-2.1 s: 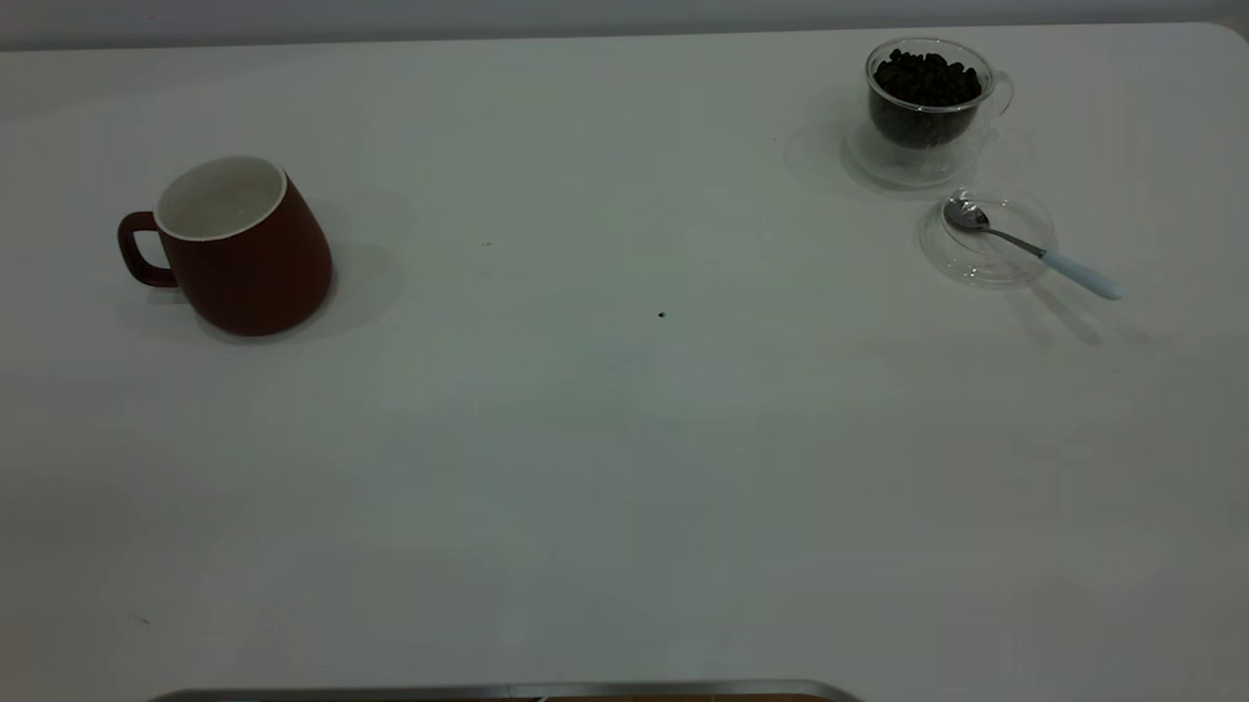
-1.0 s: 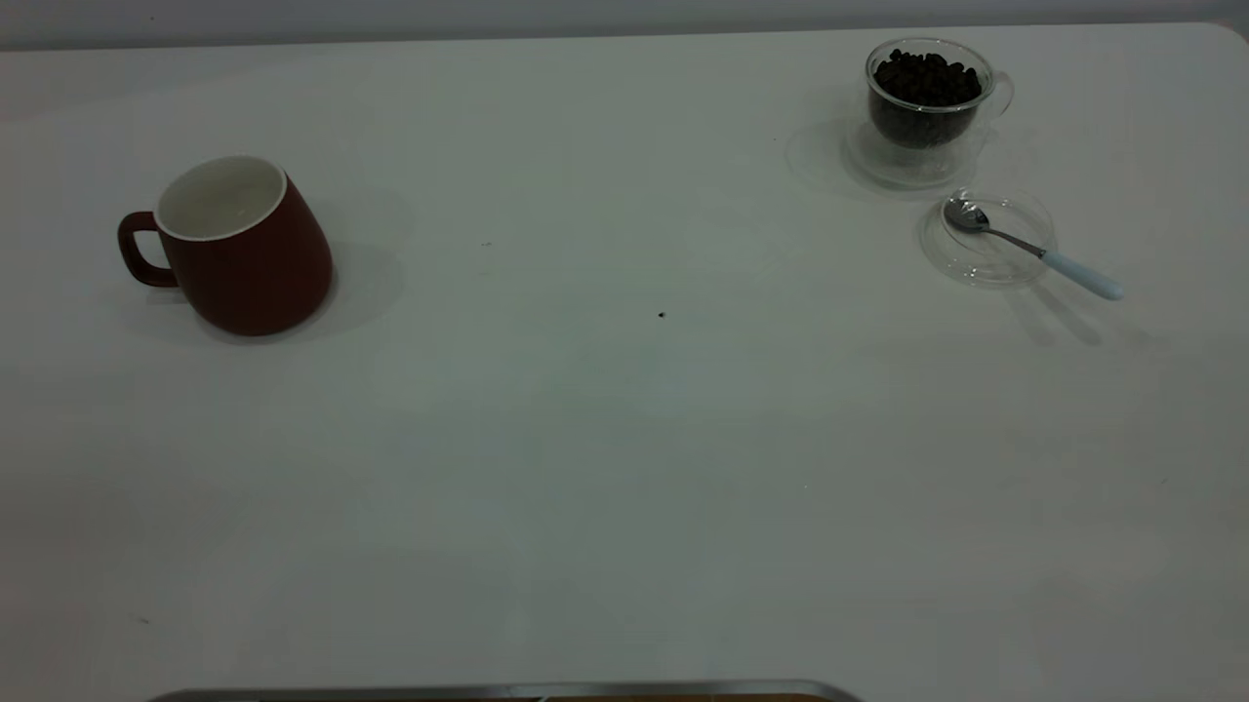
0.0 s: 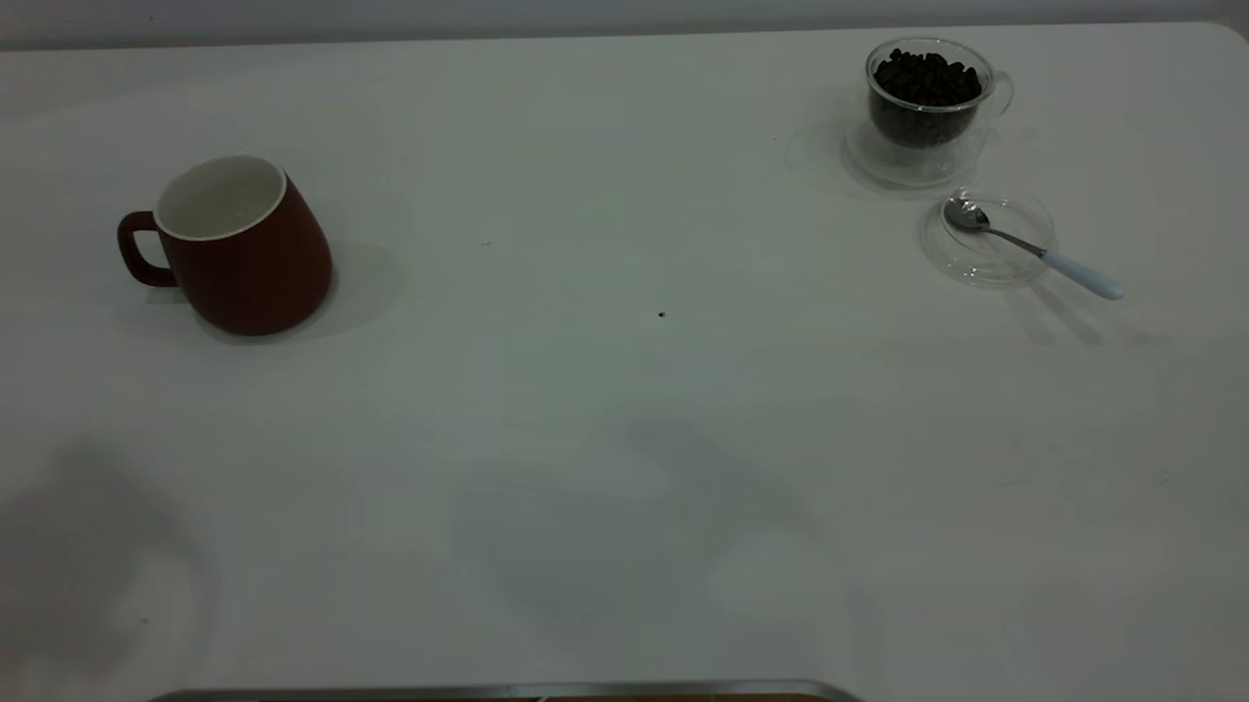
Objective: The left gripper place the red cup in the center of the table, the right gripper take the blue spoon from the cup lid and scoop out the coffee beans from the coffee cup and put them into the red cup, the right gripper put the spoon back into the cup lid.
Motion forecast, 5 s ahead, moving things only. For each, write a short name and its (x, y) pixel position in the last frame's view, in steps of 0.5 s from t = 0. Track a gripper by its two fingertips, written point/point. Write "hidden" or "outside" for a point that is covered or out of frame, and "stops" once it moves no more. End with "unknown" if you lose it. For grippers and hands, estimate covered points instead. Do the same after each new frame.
red cup: (238, 246) (238, 246) (238, 246) (238, 246) (302, 242) (368, 237) (435, 233) (496, 230) stops
robot's left gripper: outside outside outside (19, 162)/(4, 223) (124, 207)/(108, 266) (244, 196)/(225, 254) (384, 187)/(369, 248) (415, 191)/(408, 252) outside/(265, 37) outside outside

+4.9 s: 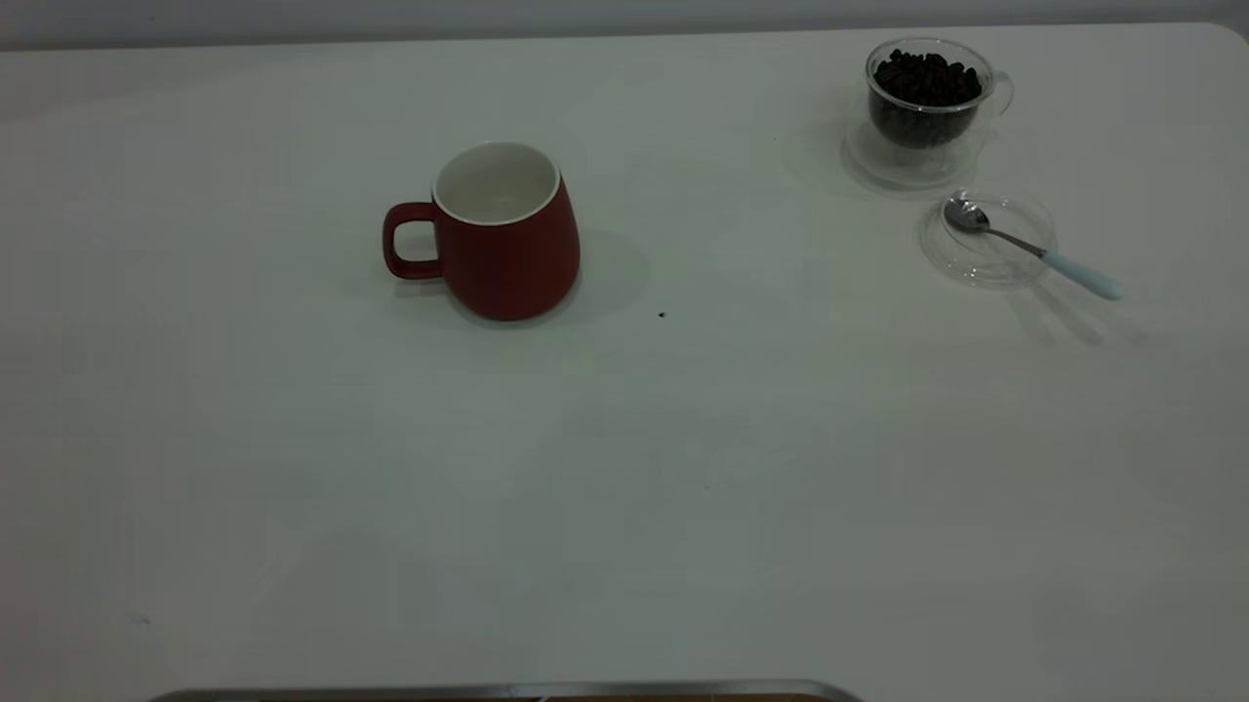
robot's right gripper: outside outside outside outside outside outside (1103, 122)/(1190, 107) (1051, 181)/(1135, 195) (1091, 184)/(1162, 231) (1060, 225)/(1114, 284) (1086, 269)/(1131, 334)

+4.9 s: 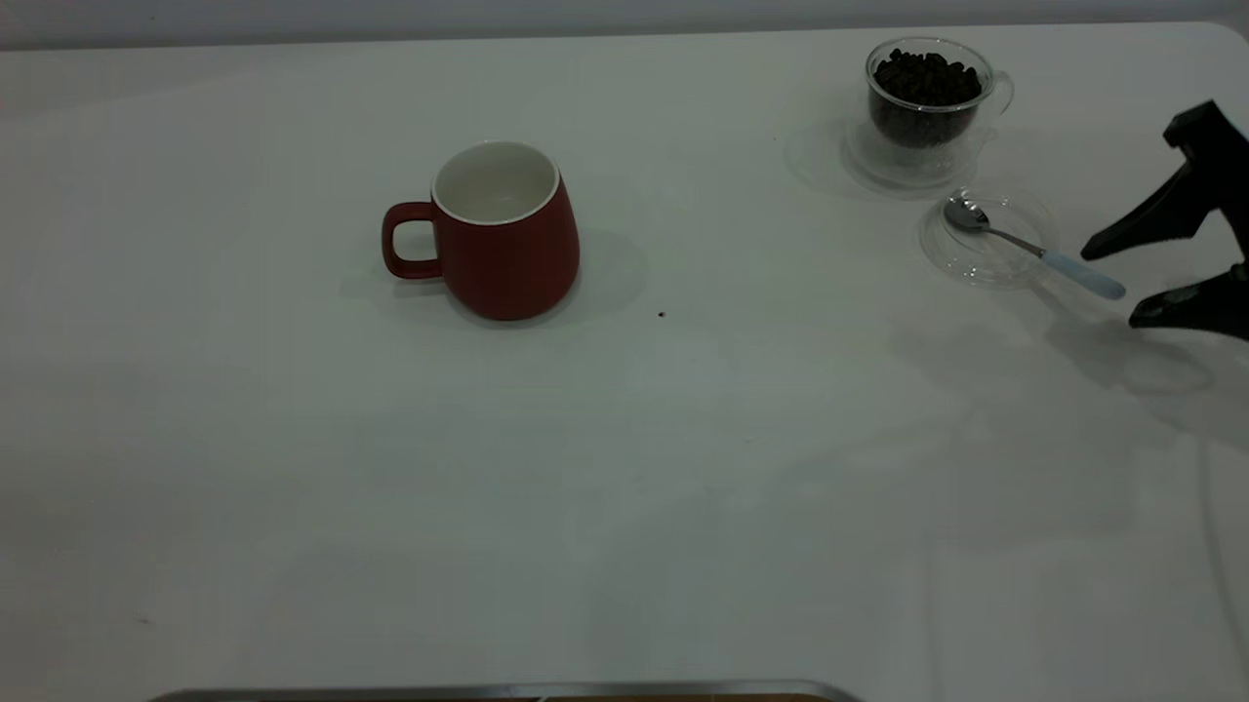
robot's right gripper: (1090, 255)/(1137, 321) (1078, 283)/(1122, 346) (1059, 275)/(1099, 336) (1062, 268)/(1098, 323) (1070, 267)/(1101, 317) (1066, 263)/(1091, 305) (1064, 268)/(1084, 305) (1058, 269)/(1077, 307) (1036, 290)/(1052, 328) (1025, 268)/(1039, 307) (1016, 283)/(1030, 323)

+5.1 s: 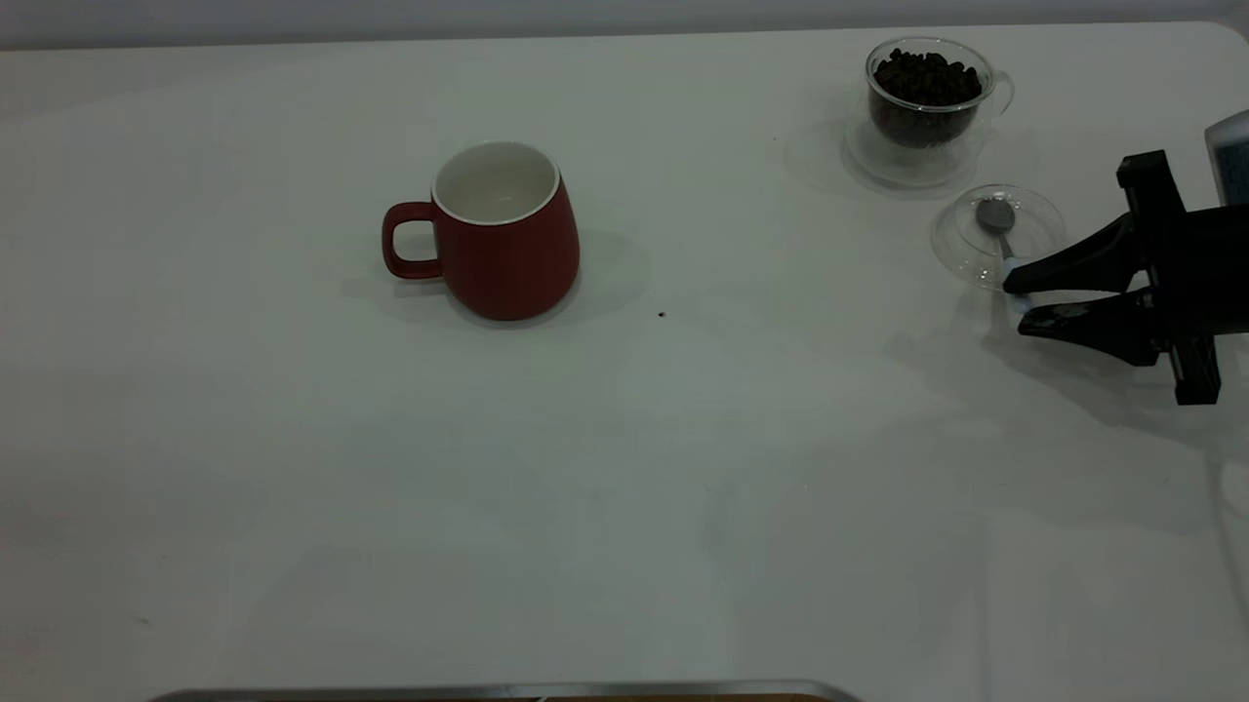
blue-handled spoon: (1009, 253) (1007, 253) (1000, 248) (991, 244) (960, 237) (959, 229) (975, 209) (999, 151) (992, 82) (970, 90) (970, 97)
clear glass lid: (1001, 232) (1001, 232) (1001, 232) (1000, 230) (962, 224) (952, 220) stops
robot's right gripper: (1013, 284)/(1026, 324) (993, 283)/(1008, 326) (986, 276)/(997, 306) (985, 275)/(993, 297) (983, 270)/(987, 283) (991, 261)/(995, 275) (1007, 260)/(1010, 274) (1041, 182)/(1043, 197) (1026, 118)/(1030, 132) (1010, 120)/(1017, 131) (1024, 126)/(1033, 136)

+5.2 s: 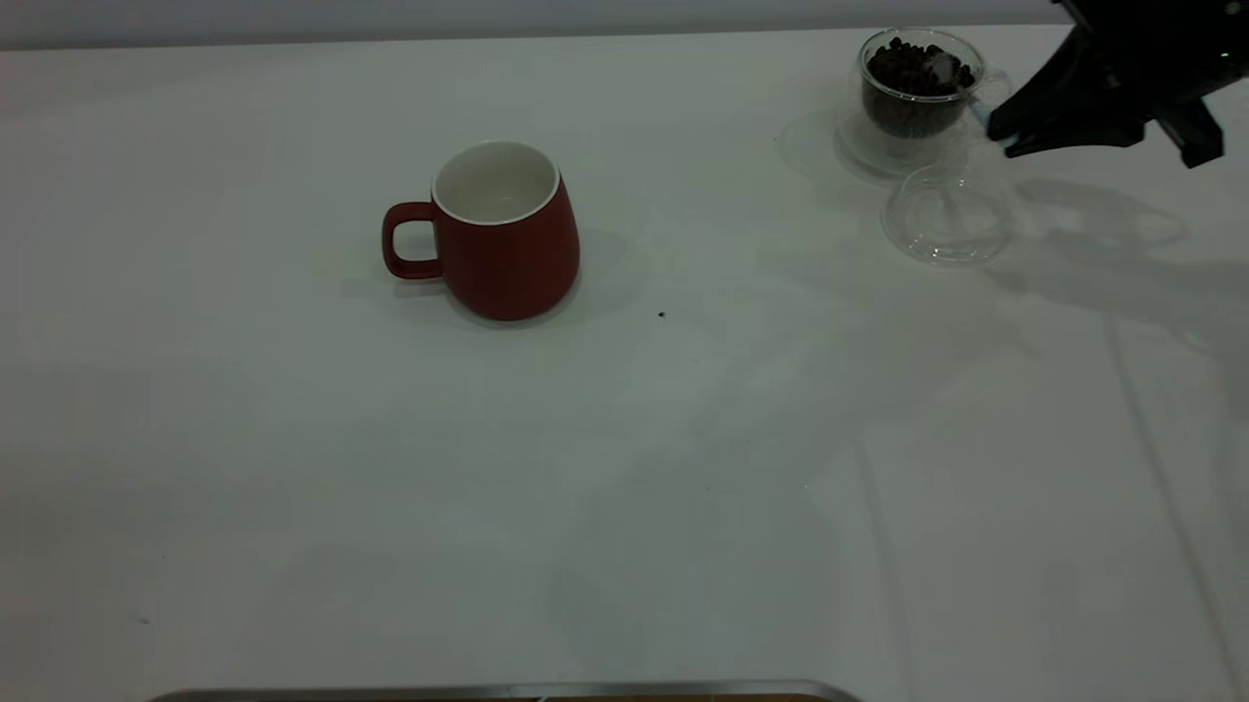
blue-handled spoon: (970, 99) (954, 91) (968, 72) (976, 78) (962, 94) (957, 89) (959, 74) (972, 85) (972, 92) (965, 94) (953, 87)
robot's right gripper: (998, 134)/(1007, 143) (972, 112)/(980, 123) (1006, 93)/(1013, 105) (1016, 108)/(1025, 118) (996, 125)/(1006, 134) (972, 125)/(982, 134) (1000, 96)/(1008, 106) (1014, 108)/(1022, 119) (1013, 111)/(1021, 123) (1001, 106)/(1009, 118) (978, 107)/(985, 120)

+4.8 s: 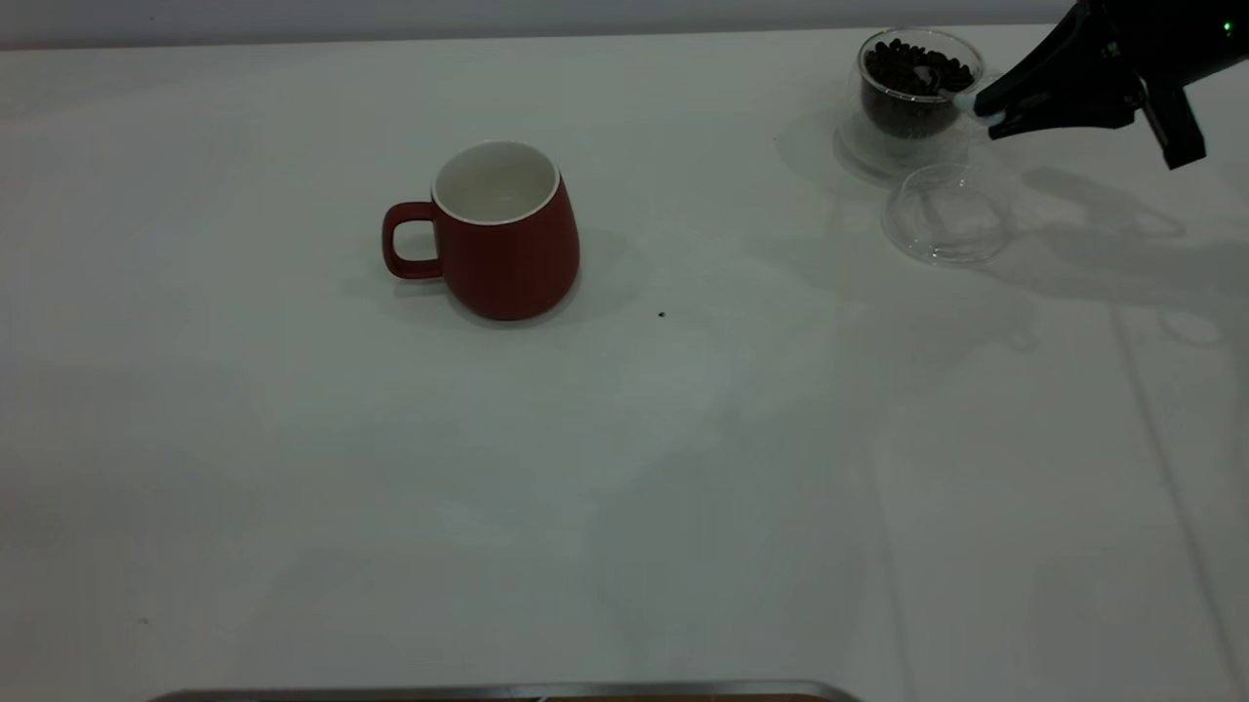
blue-handled spoon: (958, 94) (946, 80) (948, 72) (979, 40) (970, 30) (868, 55) (736, 92) (626, 138) (581, 175) (581, 198) (578, 209)
small scoop of coffee beans: (908, 68) (907, 68) (905, 59) (931, 26) (918, 13) (811, 37) (673, 73) (559, 118) (506, 159) hidden hidden
robot's right gripper: (986, 111)/(994, 124) (980, 85)/(985, 99) (976, 85)/(980, 100) (1026, 45)/(1028, 61) (1026, 38)/(1027, 53) (917, 65)/(920, 81) (789, 106)/(794, 121) (683, 152)/(689, 167) (630, 185)/(638, 199) (638, 222)/(647, 231) (652, 242)/(662, 248)

